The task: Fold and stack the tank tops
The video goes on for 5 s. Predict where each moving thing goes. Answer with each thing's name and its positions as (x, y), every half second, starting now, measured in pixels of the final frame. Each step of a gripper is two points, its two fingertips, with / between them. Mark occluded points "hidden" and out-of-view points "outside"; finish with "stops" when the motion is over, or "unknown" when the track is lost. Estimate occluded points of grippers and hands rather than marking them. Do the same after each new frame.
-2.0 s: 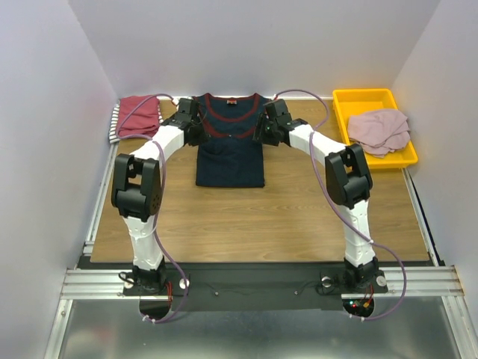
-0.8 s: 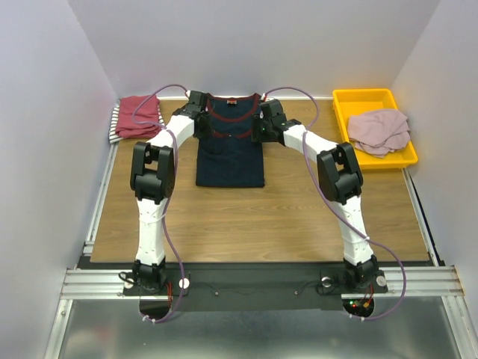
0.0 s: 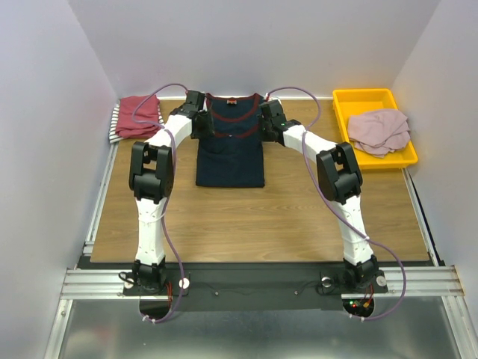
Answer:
navy tank top with maroon trim: (231, 141) (231, 141) (231, 141) (231, 141) (231, 141) (240, 159) (251, 180) (253, 183) stops
robot's left gripper: (204, 137)/(213, 135) (199, 127)/(209, 124) (212, 143)/(212, 143) (220, 147)/(220, 147) (214, 138)/(214, 138) (203, 123)/(205, 123) (214, 164)/(214, 164) (222, 212)/(222, 212) (220, 215)/(220, 215) (220, 215)/(220, 215) (205, 195)/(213, 190)
robot's right gripper: (260, 136)/(261, 136) (259, 132)/(264, 132) (256, 130)/(263, 131) (244, 159)/(251, 159) (249, 174)/(255, 175) (252, 184)/(258, 185) (257, 225)/(265, 225) (231, 199)/(232, 200) (238, 185)/(239, 185) (247, 169)/(249, 169) (251, 196)/(254, 196)

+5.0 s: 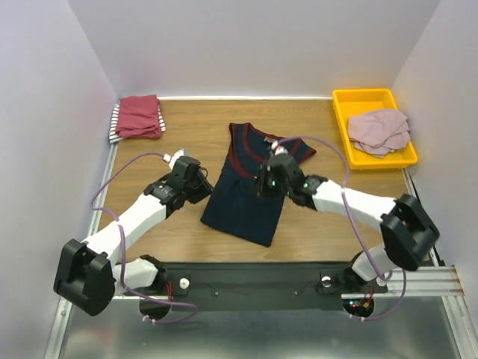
navy tank top with maroon trim: (254, 184) (254, 184) (254, 184) (254, 184) (255, 184) (267, 191) (250, 187) (233, 183) (231, 178) (237, 171) (239, 168)
robot's left gripper: (208, 193)/(214, 189) (194, 217)/(204, 212) (196, 223)/(207, 217) (199, 221)/(205, 218) (206, 220)/(206, 220) (217, 223)/(217, 223) (199, 200)/(199, 200) (186, 169)/(186, 169) (198, 146)/(198, 146) (214, 128)/(214, 128) (224, 129)/(228, 125)
robot's right gripper: (251, 189)/(253, 189) (267, 238)/(277, 240) (264, 246)/(276, 249) (264, 242)/(274, 246) (269, 242)/(269, 242) (280, 243)/(280, 243) (257, 237)/(257, 237) (242, 213)/(242, 213) (257, 179)/(257, 179) (269, 166)/(269, 166) (275, 165)/(281, 168)

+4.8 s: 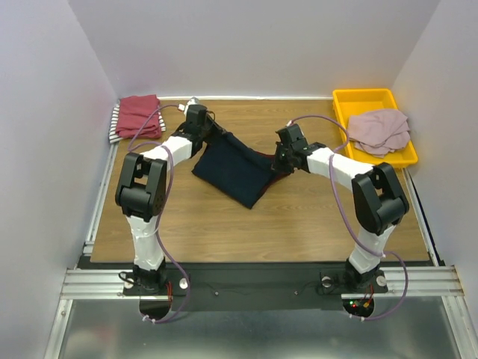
robot's left gripper: (224, 131)/(224, 131) (210, 121)/(215, 115) (217, 186)/(223, 178) (211, 164)/(217, 157) (207, 147)/(216, 142) (250, 183)/(262, 184) (261, 190)/(264, 190) (258, 186)/(258, 186) (239, 168)/(239, 168) (235, 175)/(235, 175) (232, 175)/(232, 175)
robot's right gripper: (272, 169)/(272, 169) (276, 158)/(288, 162) (252, 161)/(263, 160) (259, 180)/(269, 181) (247, 174)/(259, 176) (278, 177)/(289, 180) (282, 199)/(289, 199) (275, 202)/(283, 201) (265, 214)/(273, 210) (264, 209)/(267, 208) (255, 196)/(256, 196)

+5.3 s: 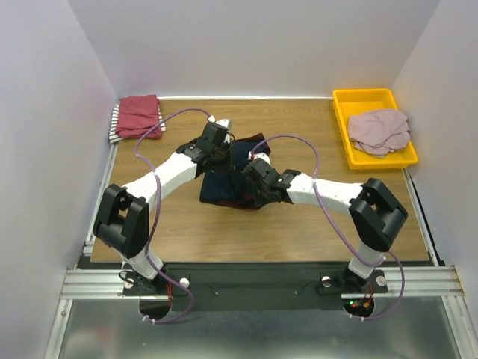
navy tank top with maroon trim: (235, 172) (235, 172) (235, 173) (235, 173) (236, 174) (236, 174) (236, 174) (236, 174) (236, 173) (236, 176) (233, 184)
robot's left gripper: (232, 167)/(232, 167) (231, 165)/(231, 165) (230, 158)/(230, 158) (237, 167)/(237, 167) (250, 181)/(257, 181) (258, 143)/(265, 143) (256, 156)/(264, 158) (256, 149)/(266, 152) (260, 153)/(268, 155) (263, 162)/(263, 162) (260, 189)/(260, 189)
robot's right gripper: (259, 199)/(259, 199) (258, 198)/(258, 198) (257, 199)/(257, 199) (258, 199)/(258, 199) (254, 192)/(265, 198) (270, 166)/(280, 173) (291, 143)/(300, 150) (290, 147)/(299, 154) (293, 146)/(302, 153) (295, 147)/(303, 154) (299, 162)/(308, 168)

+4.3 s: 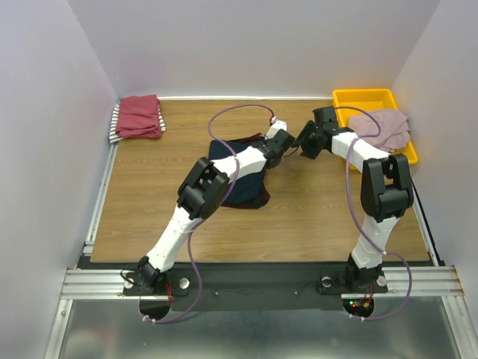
navy tank top with maroon trim: (237, 173) (234, 181) (232, 190) (230, 193) stops
robot's left gripper: (263, 157)/(263, 157) (264, 187)/(264, 187) (258, 179)/(258, 179) (242, 171)/(242, 171) (237, 168)/(237, 168) (235, 167)/(235, 167) (233, 164)/(233, 164) (234, 164)/(234, 164) (239, 163)/(239, 163) stops
robot's right gripper: (293, 146)/(302, 153) (300, 153)/(309, 160) (284, 173)/(294, 177) (274, 167)/(283, 169) (269, 166)/(276, 168) (268, 169)/(268, 169) (265, 178)/(265, 178) (264, 187)/(264, 187) (269, 179)/(273, 180) (272, 172)/(281, 176) (269, 170)/(279, 173)

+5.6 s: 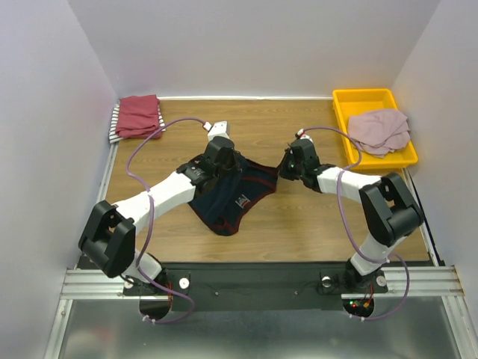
navy tank top with maroon trim: (230, 192) (230, 193) (232, 196) (236, 199) (236, 199) (234, 196) (233, 191) (238, 183) (241, 179) stops
robot's left gripper: (237, 163)/(237, 163) (233, 160)/(233, 160) (242, 166)/(242, 166) (259, 183)/(265, 184) (262, 168)/(276, 170) (209, 141)/(224, 139) (204, 161)/(219, 160) (202, 159)/(217, 156) (208, 167)/(222, 164) (215, 165)/(229, 163) (218, 164)/(231, 163)
robot's right gripper: (276, 170)/(276, 170) (271, 183)/(271, 183) (273, 190)/(273, 190) (273, 193)/(280, 194) (281, 197)/(289, 199) (273, 190)/(279, 191) (276, 179)/(277, 179) (261, 145)/(270, 148) (270, 157)/(285, 160) (259, 178)/(271, 178) (262, 208)/(263, 208)

